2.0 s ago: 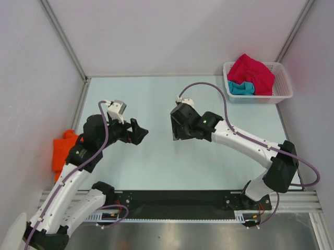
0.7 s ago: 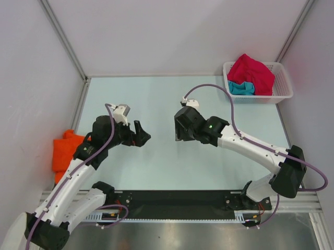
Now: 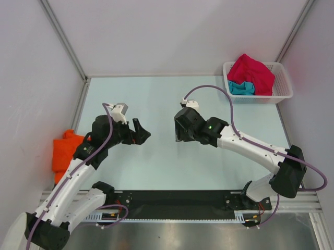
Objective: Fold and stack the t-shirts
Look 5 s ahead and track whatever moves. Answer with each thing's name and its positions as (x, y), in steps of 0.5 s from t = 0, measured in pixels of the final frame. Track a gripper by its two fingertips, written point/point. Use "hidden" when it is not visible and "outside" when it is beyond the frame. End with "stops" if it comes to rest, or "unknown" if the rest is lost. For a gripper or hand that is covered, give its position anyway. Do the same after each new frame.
orange t-shirt: (69, 154) (69, 154) (69, 154) (69, 154) (69, 155) (73, 155) (90, 148) (170, 136) (173, 137) (171, 138) (171, 139)
robot's left gripper: (135, 132)/(149, 133) (137, 133)/(149, 133) (101, 138)/(116, 127) (81, 150)/(95, 138) (73, 156)/(86, 146) (78, 161)/(89, 150) (103, 143)/(103, 143) (162, 135)/(162, 135) (154, 141)/(161, 142) (142, 139)/(159, 140) (132, 133)/(149, 131)
robot's right gripper: (177, 136)/(187, 134) (178, 136)/(187, 135) (180, 135)/(190, 134) (184, 133)/(194, 131) (186, 129)/(197, 128) (190, 124)/(200, 122) (187, 123)/(197, 122) (185, 125)/(194, 124) (187, 132)/(196, 131) (191, 141)/(200, 141) (191, 142)/(200, 142)

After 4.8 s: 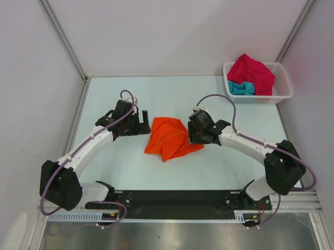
orange t-shirt: (171, 139) (171, 139) (178, 129) (190, 114) (189, 106) (173, 115) (165, 133) (170, 135) (172, 131) (170, 115) (168, 99)
robot's left gripper: (133, 132)/(150, 131) (130, 138)/(147, 135) (130, 141)/(147, 139) (133, 142)/(149, 140) (135, 143)/(150, 140) (144, 141)/(157, 137) (143, 142)/(156, 138) (145, 143)/(158, 139) (147, 150)/(159, 145) (158, 148)/(158, 148) (146, 98)/(146, 98)
robot's right gripper: (190, 141)/(199, 141) (192, 141)/(195, 141) (188, 106)/(188, 106) (201, 71)/(201, 71) (195, 80)/(195, 80) (168, 84)/(168, 84) (165, 95)/(165, 95) (178, 95)/(178, 95) (186, 94)/(186, 94) (189, 93)/(189, 93) (209, 80)/(209, 80)

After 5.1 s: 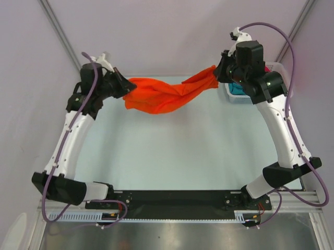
orange t-shirt: (167, 94) (169, 113) (169, 108) (165, 91) (166, 105) (167, 120) (167, 123) (167, 123) (168, 124) (166, 126) (164, 129)
robot's left gripper: (136, 86)/(136, 86) (124, 104)/(124, 104) (126, 98)/(126, 98) (119, 77)/(119, 77) (126, 118)/(129, 116) (118, 115)/(130, 107) (126, 119)/(133, 112) (129, 114)/(129, 114) (131, 138)/(139, 131) (134, 128)/(134, 128) (131, 147)/(137, 143)
robot's right gripper: (215, 71)/(215, 71) (219, 88)/(219, 88) (219, 78)/(219, 78) (220, 66)/(220, 66) (214, 114)/(216, 115) (210, 106)/(216, 108) (206, 108)/(212, 110) (205, 108)/(211, 109) (202, 112)/(209, 114) (204, 112)/(210, 113) (200, 113)/(206, 114)

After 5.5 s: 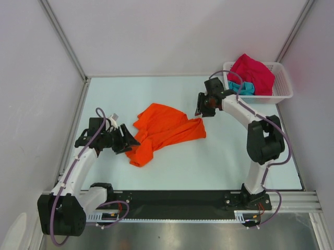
orange t-shirt: (163, 131) (163, 131) (163, 131) (163, 130) (162, 129) (162, 129) (162, 129) (162, 129) (163, 129) (162, 127) (170, 104)
robot's left gripper: (132, 148)/(140, 144) (131, 146)/(141, 140) (131, 146)/(140, 141) (132, 146)/(141, 140) (133, 143)/(142, 138) (132, 144)/(142, 139) (119, 145)/(131, 140) (127, 149)/(135, 145) (132, 144)/(132, 144) (129, 129)/(129, 129) (114, 95)/(114, 95)
robot's right gripper: (196, 115)/(202, 116) (176, 113)/(182, 114) (175, 113)/(180, 114) (178, 114)/(179, 114) (182, 106)/(182, 106) (197, 100)/(197, 100) (193, 112)/(198, 112) (200, 117)/(206, 118) (203, 119)/(203, 119) (202, 116)/(202, 116) (226, 79)/(226, 79)

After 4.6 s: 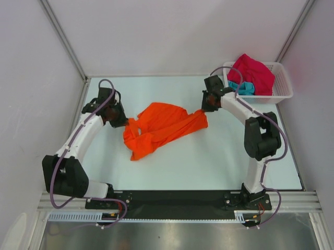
orange t-shirt: (162, 127) (171, 100) (180, 103) (177, 84) (174, 82) (174, 106) (176, 119) (177, 123) stops
robot's left gripper: (128, 124)/(128, 124) (108, 95)/(108, 95) (97, 92)/(97, 92) (104, 71)/(104, 71) (107, 78)/(107, 78) (117, 113)/(117, 113) (113, 126)/(121, 115) (112, 124)/(120, 113) (114, 128)/(122, 118) (114, 131)/(123, 121) (114, 131)/(123, 122)
robot's right gripper: (205, 111)/(205, 111) (232, 77)/(232, 77) (242, 70)/(242, 70) (231, 53)/(231, 53) (240, 60)/(240, 60) (221, 106)/(221, 106) (220, 109)/(232, 111) (202, 96)/(213, 97) (189, 92)/(198, 93) (191, 96)/(200, 97) (195, 100)/(195, 100)

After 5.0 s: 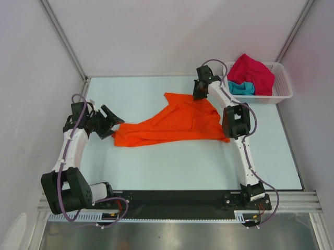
orange t-shirt: (177, 123) (177, 123) (177, 123) (177, 123) (177, 123) (177, 124) (170, 129) (166, 132) (168, 131) stops
robot's right gripper: (195, 100)/(195, 100) (192, 101)/(192, 101) (192, 87)/(199, 88) (193, 95)/(200, 95) (191, 99)/(196, 99) (191, 102)/(191, 102) (180, 114)/(180, 114) (181, 128)/(181, 128) (173, 114)/(180, 112) (182, 111)/(189, 109) (181, 114)/(187, 112)

